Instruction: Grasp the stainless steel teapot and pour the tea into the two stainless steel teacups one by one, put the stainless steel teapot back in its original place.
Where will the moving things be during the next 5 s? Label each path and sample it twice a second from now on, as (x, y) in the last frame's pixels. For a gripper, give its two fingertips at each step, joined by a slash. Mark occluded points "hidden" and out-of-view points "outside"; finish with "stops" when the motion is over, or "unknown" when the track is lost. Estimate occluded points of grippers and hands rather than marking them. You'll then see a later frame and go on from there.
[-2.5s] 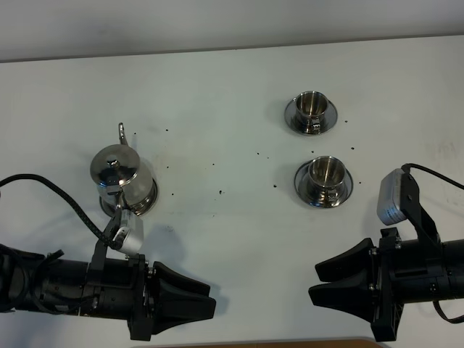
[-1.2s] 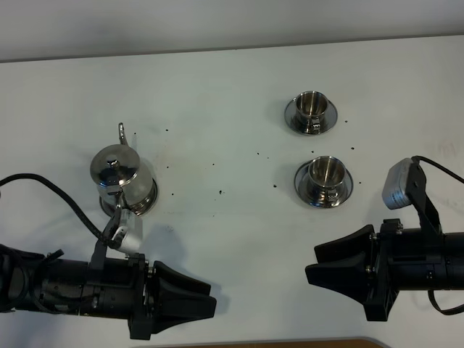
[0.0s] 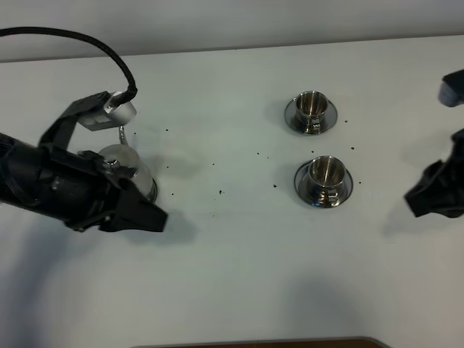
left gripper: (167, 217)/(162, 229) (98, 211)/(75, 214) (85, 180)/(65, 186) (92, 173)/(75, 179) (99, 174)/(83, 179) (104, 181)/(85, 186) (107, 193)/(85, 199) (113, 205)/(87, 211) (125, 217)/(94, 223) (116, 231)/(80, 236) (113, 228)/(76, 232)

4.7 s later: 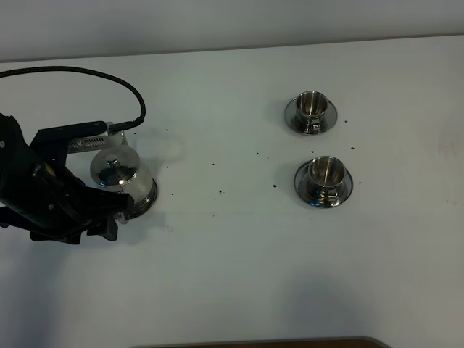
stainless steel teapot: (123, 177) (123, 177) (123, 177) (124, 175) (126, 175) (127, 174) (128, 173) (128, 173) (127, 171) (127, 166) (126, 165)
left gripper: (113, 236)/(75, 241) (116, 222)/(79, 226) (127, 204)/(93, 208) (130, 201)/(100, 205) (132, 203)/(105, 207) (134, 205)/(111, 208) (134, 206)/(117, 208) (131, 206)/(122, 207) (131, 204)/(121, 206) (129, 200)/(120, 202) (124, 200)/(114, 201)

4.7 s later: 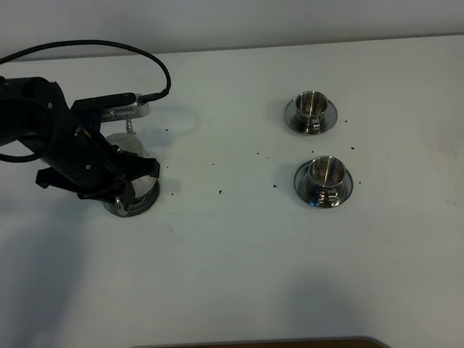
stainless steel teapot: (128, 165) (125, 165) (124, 159) (127, 159) (132, 157) (136, 157) (139, 159) (139, 160) (138, 166) (137, 159) (159, 125)
left gripper: (128, 199)/(119, 201) (121, 200)/(112, 201) (119, 195)/(110, 195) (121, 195)/(112, 195) (124, 193)/(115, 191) (126, 194)/(117, 192) (126, 196)/(117, 193) (125, 198)/(117, 195) (124, 203)/(116, 201) (130, 196)/(120, 194) (146, 164)/(137, 161)

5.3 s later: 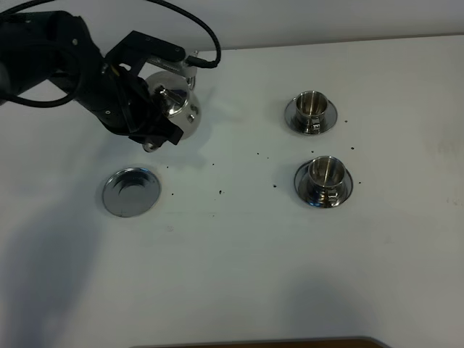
stainless steel teapot: (173, 104) (211, 97) (231, 95) (238, 96) (242, 86) (246, 83) (249, 79) (252, 74) (255, 73) (258, 69) (259, 66)
left gripper: (156, 144)/(148, 140) (191, 128)/(184, 123) (208, 120)/(202, 113) (209, 116)/(204, 109) (211, 101)/(208, 93) (214, 91)/(213, 83) (217, 82)/(217, 74) (221, 73)/(221, 65) (225, 67)/(227, 59) (229, 59)/(232, 52) (232, 53)/(236, 46)

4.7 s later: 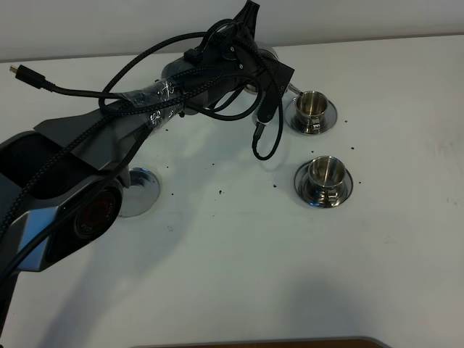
stainless steel teapot: (257, 68) (260, 64) (262, 62) (264, 60) (265, 59) (266, 59) (267, 58) (268, 58) (263, 66) (256, 74) (257, 87)
left gripper: (230, 57)/(233, 49) (233, 51)/(238, 44) (236, 48)/(241, 41) (238, 45)/(243, 39) (240, 44)/(245, 38) (241, 44)/(246, 37) (242, 43)/(247, 36) (243, 43)/(248, 36) (236, 53)/(240, 46) (226, 69)/(228, 61) (227, 90)/(227, 83)

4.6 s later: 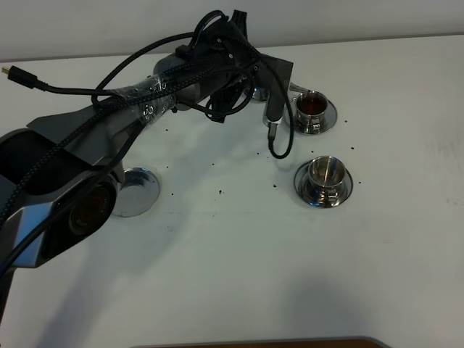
stainless steel teapot: (255, 75) (257, 90) (260, 105) (262, 119) (263, 124) (237, 147) (242, 134) (251, 130) (256, 129) (263, 125) (274, 124)
left gripper: (224, 72)/(226, 64) (228, 95)/(227, 88) (231, 119)/(228, 112) (235, 142)/(229, 135) (226, 141)/(224, 133) (200, 154)/(199, 146) (205, 136)/(206, 127) (216, 123)/(219, 115) (223, 115)/(228, 107) (231, 108)/(236, 101) (245, 105)/(250, 98)

